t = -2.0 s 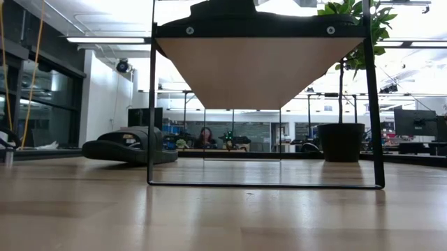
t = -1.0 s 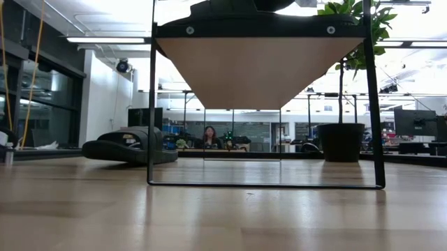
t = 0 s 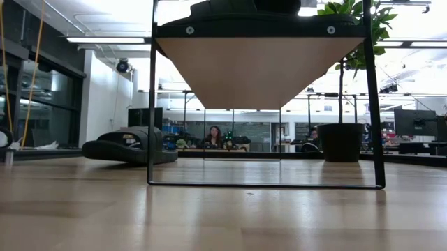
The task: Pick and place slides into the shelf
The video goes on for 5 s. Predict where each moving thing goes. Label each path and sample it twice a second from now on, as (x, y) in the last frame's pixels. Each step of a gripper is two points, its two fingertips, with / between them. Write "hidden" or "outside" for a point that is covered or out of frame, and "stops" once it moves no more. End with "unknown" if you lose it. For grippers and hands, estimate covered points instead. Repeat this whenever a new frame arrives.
left gripper: outside outside outside outside outside (196, 36)/(211, 28) (190, 56)/(208, 47) (186, 64)/(204, 56) (186, 67)/(201, 60) (187, 68)/(199, 63) (188, 69)/(199, 65)

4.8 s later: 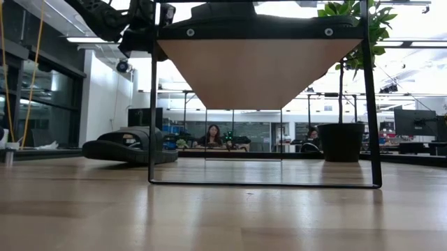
black slide sandal: (257, 25) (258, 27) (258, 27) (258, 28) (258, 28) (258, 28) (258, 28) (260, 31) (262, 35) stops
left gripper: (187, 68)/(199, 63) (190, 71)/(198, 67) (191, 72)/(198, 69) (191, 75)/(198, 72) (191, 77)/(198, 73) (193, 80)/(199, 76) (197, 84)/(203, 80) (200, 86)/(206, 83) (204, 88)/(209, 85) (210, 92)/(215, 89) (215, 92)/(220, 90)

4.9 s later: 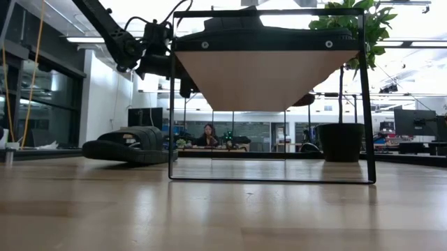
left gripper: (217, 94)/(221, 91) (210, 84)/(215, 85) (204, 64)/(210, 62) (207, 54)/(215, 50) (218, 41)/(214, 49) (222, 39)/(215, 50) (223, 41)/(215, 52) (222, 42)/(214, 53) stops
right gripper: outside outside (257, 33)/(267, 35) (270, 47)/(281, 48) (277, 59)/(287, 61) (276, 64)/(285, 65) (273, 66)/(283, 67) stops

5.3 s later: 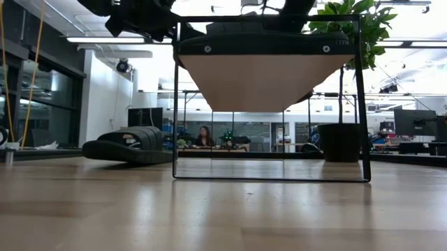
right gripper: (270, 66)/(279, 67) (267, 66)/(277, 67) (264, 61)/(274, 63) (264, 56)/(274, 57) (265, 56)/(275, 57) (268, 54)/(278, 56) (270, 54)/(279, 56) (271, 54)/(281, 56) (268, 55)/(277, 57) (263, 56)/(272, 57) (267, 56)/(276, 57)

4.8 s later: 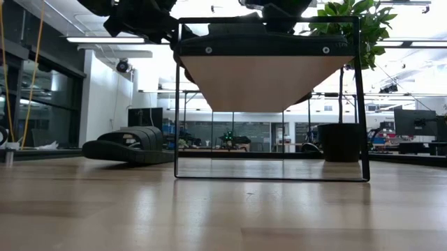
left gripper: (215, 49)/(211, 57) (215, 49)/(211, 57) (214, 49)/(210, 57) (208, 45)/(204, 55) (185, 57)/(197, 50) (157, 74)/(175, 80) (131, 96)/(145, 102) (121, 110)/(135, 109) (115, 122)/(130, 114) (114, 135)/(131, 119) (119, 137)/(133, 121)
right gripper: (265, 56)/(275, 57) (270, 56)/(279, 57) (278, 61)/(288, 63) (281, 56)/(291, 57) (282, 49)/(292, 50) (282, 46)/(292, 48) (281, 46)/(291, 47) (279, 45)/(289, 47) (278, 44)/(287, 46) (276, 44)/(286, 45) (274, 44)/(284, 45)

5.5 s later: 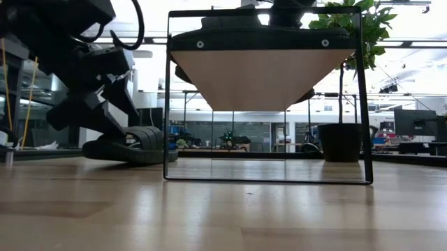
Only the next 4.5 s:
black slide sandal: (131, 146) (133, 146) (135, 146) (135, 136) (140, 96) (152, 56) (176, 32) (193, 25) (201, 25) (205, 23)
left gripper: (126, 137)/(138, 123) (128, 136)/(138, 126) (131, 132)/(135, 130) (129, 116)/(133, 113) (128, 67)/(133, 64) (147, 31)/(152, 29) (172, 10)/(177, 7) (189, 4)/(194, 2) (197, 6)/(202, 3) (201, 3)/(206, 1)
right gripper: (270, 44)/(280, 45) (269, 44)/(279, 45) (268, 44)/(278, 45) (268, 44)/(278, 45) (261, 40)/(271, 42) (223, 17)/(236, 18) outside outside outside outside

